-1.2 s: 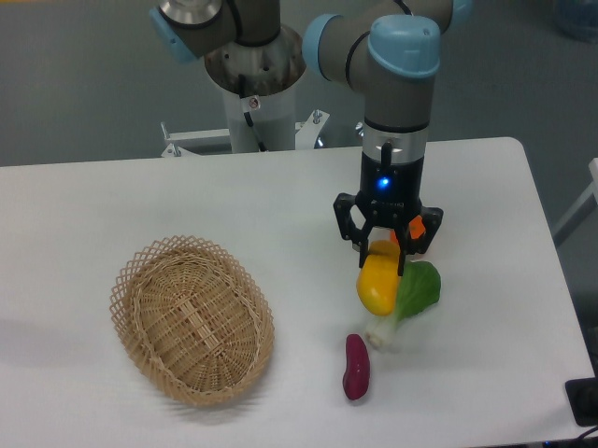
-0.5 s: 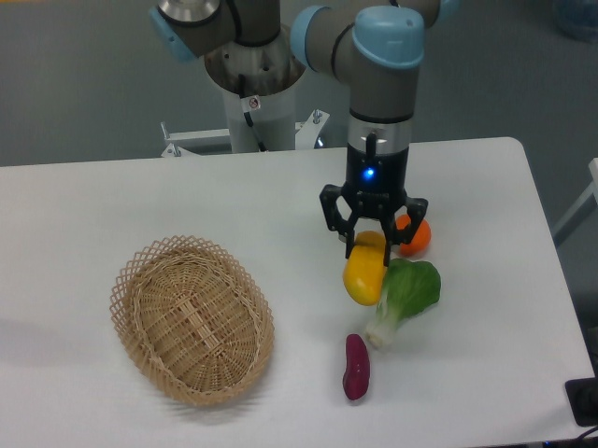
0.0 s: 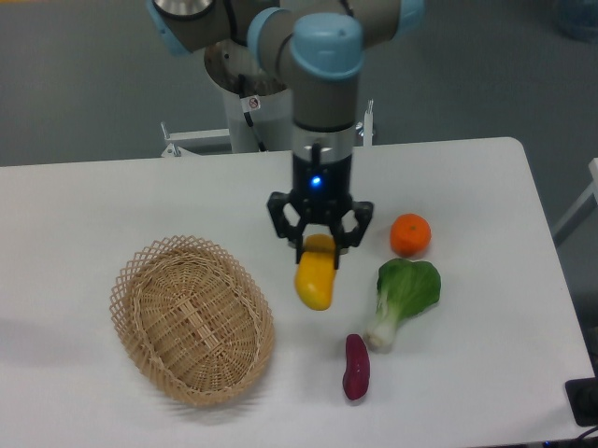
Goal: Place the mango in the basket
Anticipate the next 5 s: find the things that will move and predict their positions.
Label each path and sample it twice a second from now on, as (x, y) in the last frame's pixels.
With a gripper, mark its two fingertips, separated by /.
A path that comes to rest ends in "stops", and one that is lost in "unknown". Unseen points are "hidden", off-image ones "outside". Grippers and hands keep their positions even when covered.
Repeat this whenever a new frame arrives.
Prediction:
yellow mango: (316, 273) (250, 297) (198, 314) (177, 317) stops
gripper: (334, 264)/(303, 260) (267, 290)/(238, 287) (214, 307)/(188, 301) (191, 306)/(167, 297) (188, 304)/(160, 293) (200, 305)/(155, 288) (217, 314)/(167, 299) (296, 294)/(244, 279) (382, 251)/(327, 232) (417, 222)/(360, 197) (423, 219)/(366, 195)

